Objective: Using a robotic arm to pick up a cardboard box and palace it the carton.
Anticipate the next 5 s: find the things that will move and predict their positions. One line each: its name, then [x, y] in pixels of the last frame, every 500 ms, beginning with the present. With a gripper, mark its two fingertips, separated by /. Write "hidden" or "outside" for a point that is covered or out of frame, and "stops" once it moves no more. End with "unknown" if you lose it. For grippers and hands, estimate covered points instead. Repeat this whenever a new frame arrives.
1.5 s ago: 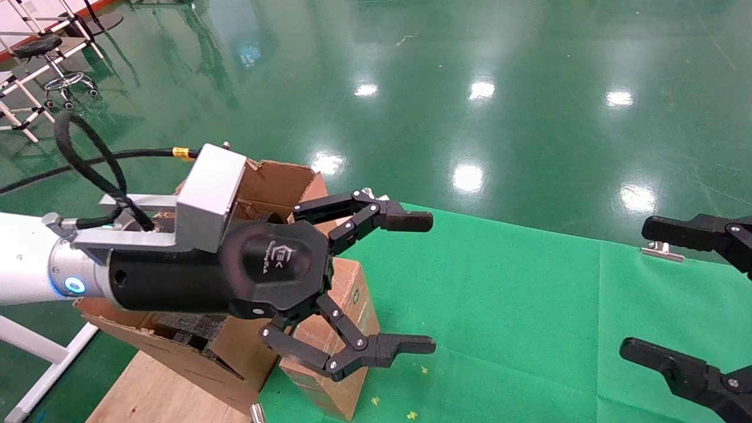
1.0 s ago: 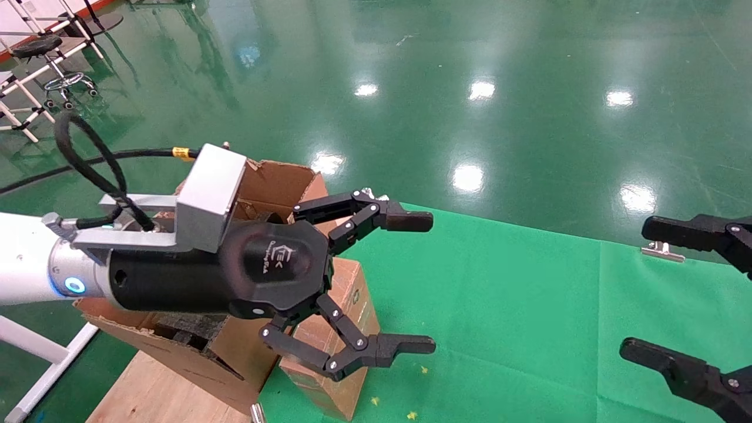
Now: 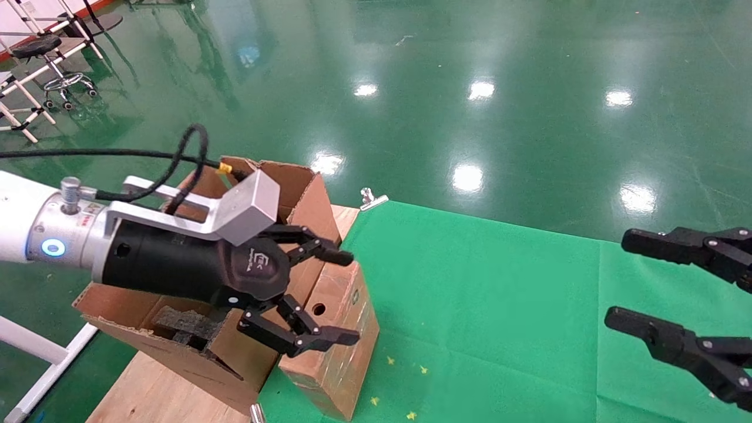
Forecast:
small taped cardboard box: [331, 338] [331, 338] [331, 338] [331, 338] [331, 338] [331, 338] [333, 340] [343, 348] [303, 181] [209, 151] [153, 212]
robot's left gripper: [378, 375]/[380, 296] [357, 370]/[355, 301] [341, 349]/[326, 298] [339, 370]/[320, 323] [346, 384]/[326, 336] [348, 389]/[328, 341] [348, 382]/[332, 346] [353, 354]/[346, 338] [326, 197]/[321, 190] [198, 151]/[193, 146] [157, 213]/[152, 209]

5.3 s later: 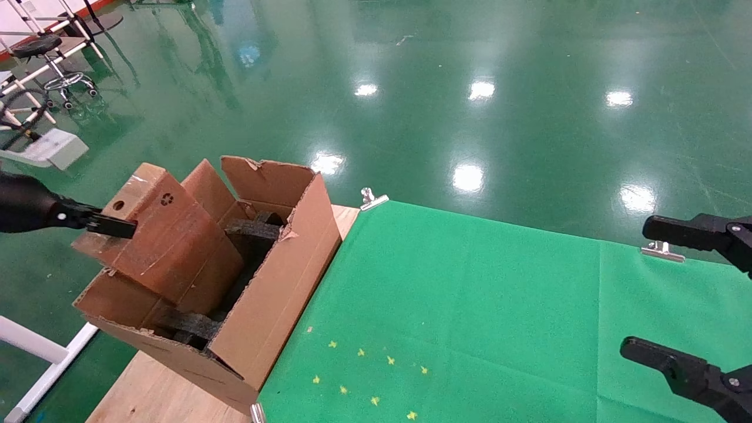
small taped cardboard box: [157, 240] [165, 242] [173, 248] [180, 258] [188, 269] [192, 271] [196, 272] [214, 286] [226, 302] stops
robot's left gripper: [160, 228]/[155, 225] [164, 233]/[159, 230] [174, 242]/[169, 240] [191, 259]/[186, 257] [201, 274]/[197, 272] [210, 285]/[206, 283] [211, 284]/[204, 281] [215, 274]/[197, 266] [230, 214]/[201, 205] [299, 145]/[279, 146] [344, 133]/[331, 140]

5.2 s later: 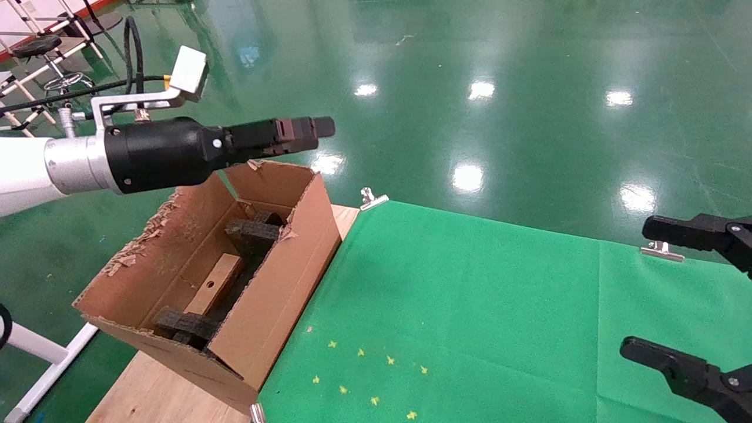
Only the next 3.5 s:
robot's left gripper: [351, 142]/[337, 143] [384, 178]/[370, 156] [414, 232]/[404, 180] [445, 316]/[440, 223] [470, 413]/[471, 278] [469, 410]/[470, 275] [468, 405]/[469, 272] [468, 404]/[468, 272]

